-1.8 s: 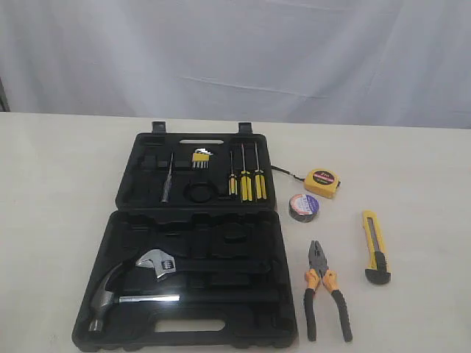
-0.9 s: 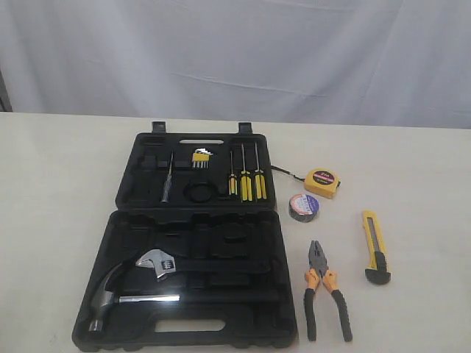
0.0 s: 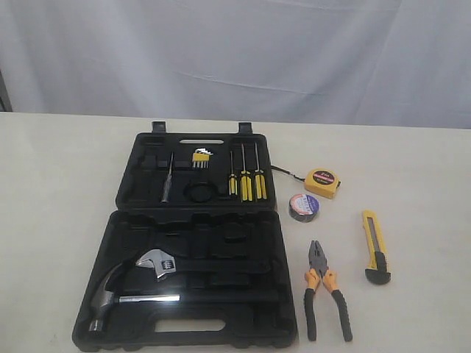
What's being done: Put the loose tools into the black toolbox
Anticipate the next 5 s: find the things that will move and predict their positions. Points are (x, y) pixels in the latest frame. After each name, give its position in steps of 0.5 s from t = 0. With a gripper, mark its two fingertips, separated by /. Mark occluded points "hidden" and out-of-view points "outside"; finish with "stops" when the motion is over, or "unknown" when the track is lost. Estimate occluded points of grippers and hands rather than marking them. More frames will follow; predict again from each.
black electrical tape roll: (304, 207) (304, 207) (304, 207) (304, 207) (304, 208) (305, 197) (254, 163) (207, 170) (200, 187) stops
robot's right gripper: outside (353, 162)/(353, 162) (297, 199)/(335, 196) (288, 198)/(324, 196) (286, 206)/(321, 204) (290, 209)/(321, 207) (246, 154)/(279, 149) (180, 174)/(212, 166) (184, 190)/(215, 182) (185, 192)/(216, 184) (181, 189)/(220, 180)

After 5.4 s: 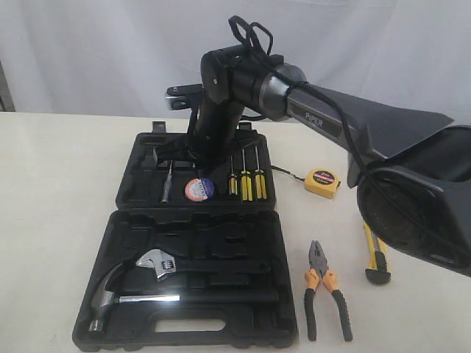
yellow utility knife: (376, 247) (376, 247) (376, 247) (376, 247) (376, 247) (376, 247) (376, 247) (376, 247) (376, 247) (294, 207) (212, 167)
robot's right gripper: (200, 172)/(201, 172) (196, 191)/(197, 191) (198, 179)/(199, 179) (197, 184)/(197, 184) (195, 166)/(196, 166) (206, 113)/(206, 113) (387, 168)/(387, 168) (385, 234)/(423, 232) (366, 252)/(401, 251) (363, 253)/(385, 255) (269, 140)/(292, 143)

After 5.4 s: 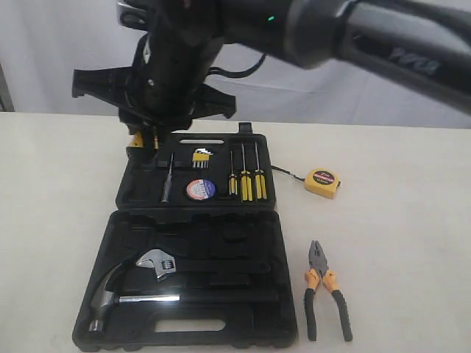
yellow utility knife: (146, 135) (137, 166) (140, 174) (138, 177) (137, 179) (140, 178) stops
robot's right gripper: (132, 126)/(160, 129) (127, 159)/(149, 163) (132, 166)/(152, 169) (130, 171)/(150, 172) (127, 174)/(147, 175) (120, 176)/(154, 178) (132, 165)/(132, 165) (145, 173)/(145, 173) (143, 171)/(143, 171) (91, 111)/(91, 111) (59, 78)/(59, 78)

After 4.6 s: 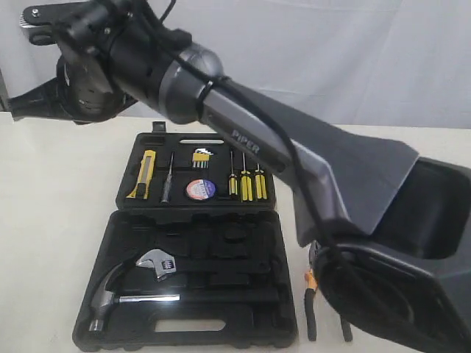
orange and black pliers: (325, 289) (325, 289) (325, 289) (325, 289) (325, 289) (325, 289) (325, 289) (325, 289) (326, 290) (331, 294) (334, 281)
robot's right gripper: (86, 111)/(86, 111) (55, 44)/(55, 44) (377, 194)/(377, 194) (366, 281)/(366, 281) (339, 249)/(339, 249) (337, 242)/(337, 242) (318, 234)/(361, 234) (312, 259)/(352, 259) (306, 261)/(345, 261) (315, 263)/(336, 263) (313, 231)/(333, 227)

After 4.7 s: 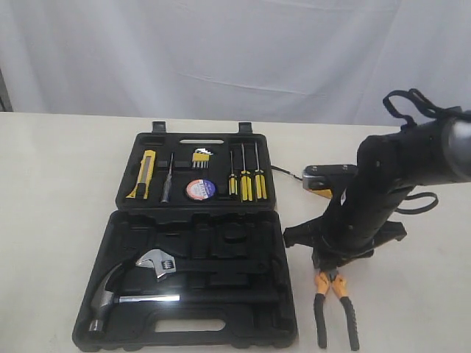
black electrical tape roll: (200, 190) (200, 190) (200, 190) (200, 190) (200, 190) (214, 195) (223, 198) (222, 199) (221, 199) hidden hidden
yellow utility knife: (142, 177) (142, 177) (142, 177) (142, 177) (142, 177) (155, 181) (164, 184) stops
orange and black pliers: (333, 296) (334, 271) (322, 259) (283, 225) (246, 216) (248, 227) (260, 240) (256, 240) (252, 235) (246, 236) (238, 239)
open black toolbox: (191, 243) (191, 243) (191, 243) (191, 243) (191, 243) (208, 248) (219, 252) (215, 252) stops
robot's right gripper: (317, 261)/(338, 260) (314, 234)/(335, 229) (303, 227)/(321, 220) (256, 185)/(271, 174) (215, 187)/(227, 170) (214, 196)/(223, 178) (229, 228)/(235, 209) (216, 222)/(224, 204) (214, 218)/(222, 199) (216, 233)/(219, 213) (198, 237)/(200, 216)

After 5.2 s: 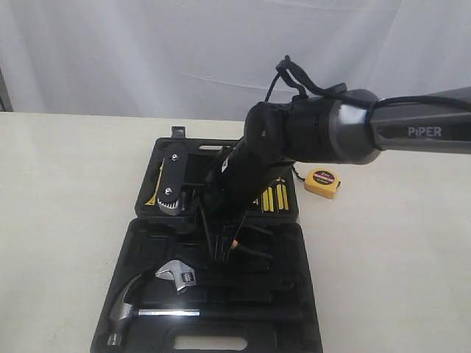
yellow tape measure: (322, 183) (322, 183) (322, 183) (322, 183) (322, 183) (322, 183) (322, 183) (322, 184) (316, 154) (141, 231) (151, 260)
robot's right gripper: (198, 238)/(201, 216) (197, 256)/(206, 217) (209, 221)/(209, 221) (338, 155)/(338, 155) (345, 131)/(345, 131) (328, 151)/(341, 147) (318, 179)/(338, 160) (316, 195)/(329, 175) (311, 167)/(321, 146) (146, 247)/(147, 207) (153, 275)/(156, 237)

